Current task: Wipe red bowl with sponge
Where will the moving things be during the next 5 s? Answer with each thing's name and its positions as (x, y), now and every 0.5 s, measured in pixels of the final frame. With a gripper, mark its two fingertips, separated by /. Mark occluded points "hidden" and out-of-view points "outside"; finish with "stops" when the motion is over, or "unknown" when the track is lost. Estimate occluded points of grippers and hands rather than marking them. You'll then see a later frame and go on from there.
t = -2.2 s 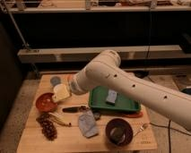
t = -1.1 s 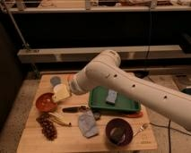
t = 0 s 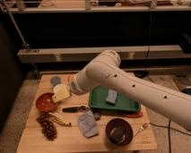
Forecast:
robot's right gripper: (78, 90)/(55, 100) (78, 90)/(55, 100) (78, 90)/(55, 100) (78, 90)/(55, 100) (83, 88)/(60, 97) (106, 84)/(84, 91) (115, 83)/(93, 89) (115, 82)/(94, 88) (114, 81)/(97, 86) (118, 86)/(101, 89) (123, 91)/(105, 93)

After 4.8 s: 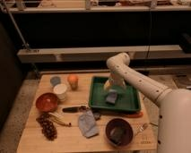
blue sponge: (112, 97) (112, 97) (112, 97) (111, 97) (111, 93) (110, 80) (90, 71) (68, 70) (44, 85) (40, 107) (39, 112)
robot's right gripper: (123, 88)/(105, 90) (122, 94)/(104, 95) (120, 97)/(103, 98) (114, 99)/(105, 99) (109, 96)/(108, 96) (105, 81)/(104, 81) (87, 72)/(86, 72) (64, 71)/(63, 71) (41, 85)/(39, 86) (34, 111)/(32, 112) (34, 111)/(32, 113)

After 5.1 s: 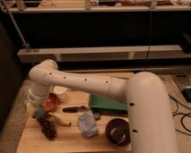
blue sponge: (39, 112) (43, 108) (45, 105) (47, 102) (47, 100) (47, 100) (47, 99) (43, 99) (41, 103) (45, 105) (50, 105)
robot's right gripper: (34, 111)/(32, 113) (38, 108)/(36, 110) (42, 101)/(40, 103) (45, 101)/(43, 102) (43, 101)/(41, 102) (44, 101)/(42, 103) (44, 99)/(42, 101) (38, 99)/(37, 101) (36, 104)/(35, 105) (41, 108)/(39, 110) (47, 106)/(46, 108)

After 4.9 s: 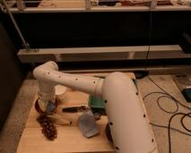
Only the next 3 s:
blue sponge: (50, 106) (52, 102) (46, 99) (41, 100) (39, 105) (45, 109) (50, 109)
robot's right gripper: (47, 107)/(45, 109) (48, 102)/(47, 103) (43, 99)/(41, 100) (37, 101)/(35, 103) (35, 106)/(33, 108) (42, 110)/(40, 112) (48, 107)/(46, 109)

